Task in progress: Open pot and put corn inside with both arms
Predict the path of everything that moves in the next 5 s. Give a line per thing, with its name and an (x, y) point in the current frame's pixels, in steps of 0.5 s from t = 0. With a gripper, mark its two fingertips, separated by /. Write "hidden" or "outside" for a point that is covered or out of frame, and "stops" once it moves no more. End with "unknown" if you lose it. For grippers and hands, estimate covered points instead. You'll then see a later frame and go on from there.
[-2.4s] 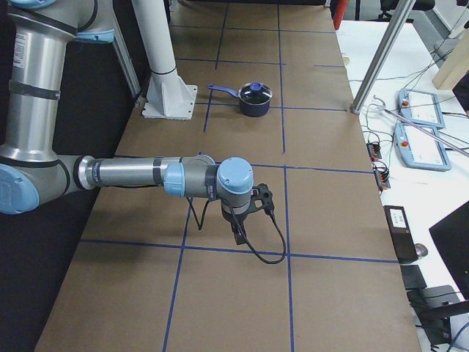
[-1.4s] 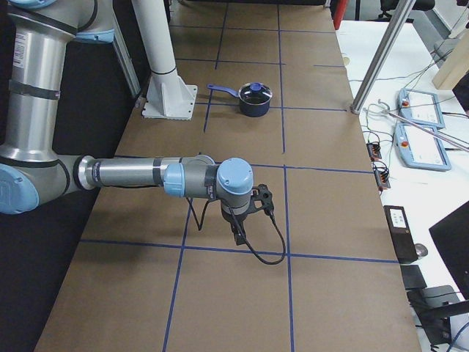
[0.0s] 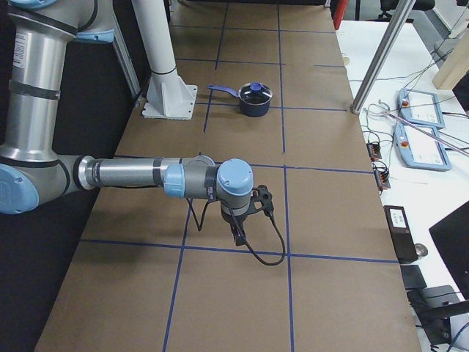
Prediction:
glass lid with blue knob: (256, 92) (256, 92) (256, 92) (256, 92) (256, 92) (256, 92) (256, 92) (256, 92) (257, 88) (257, 80) (253, 75)
right gripper: outside outside outside outside outside (255, 74)/(255, 70) (256, 80)/(256, 76) (256, 86)/(256, 83) (257, 85)/(257, 81) (257, 77)/(257, 74) (254, 72)/(254, 69)

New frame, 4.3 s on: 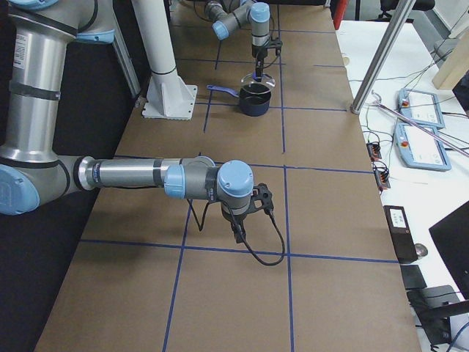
glass lid with blue knob: (258, 81) (254, 77) (251, 72) (248, 69) stops
yellow corn cob: hidden hidden hidden hidden (226, 174) (226, 174) (226, 174) (226, 174) (227, 168) (234, 138) (241, 112)
left gripper: (240, 242)/(240, 235) (241, 240)/(241, 232) (242, 238)/(242, 230) (244, 232)/(244, 224) (246, 213)/(246, 205) (241, 196)/(242, 189) (231, 181)/(232, 175) (226, 177)/(227, 171) (226, 173)/(226, 168) (232, 143)/(233, 137) (239, 116)/(240, 111)
right gripper: (259, 78)/(259, 76) (255, 74)/(255, 71) (251, 69)/(251, 66) (249, 63)/(249, 60) (252, 55)/(252, 51) (253, 46)/(253, 43) (252, 39)/(253, 35) (252, 36)/(253, 32) stops

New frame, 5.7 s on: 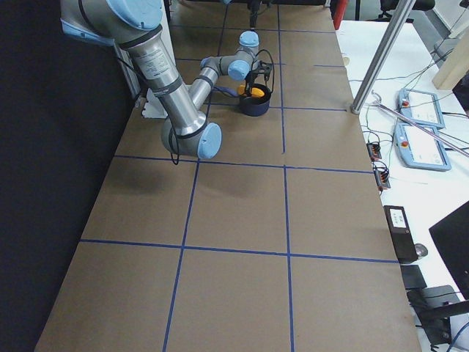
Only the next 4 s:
yellow corn cob: (251, 92) (252, 100) stops
left gripper: (248, 95)/(248, 90) (248, 96)/(248, 90) (248, 132)/(248, 125) (248, 172)/(248, 165) (248, 212)/(248, 205) (244, 232)/(244, 224) (239, 245)/(239, 236) stops

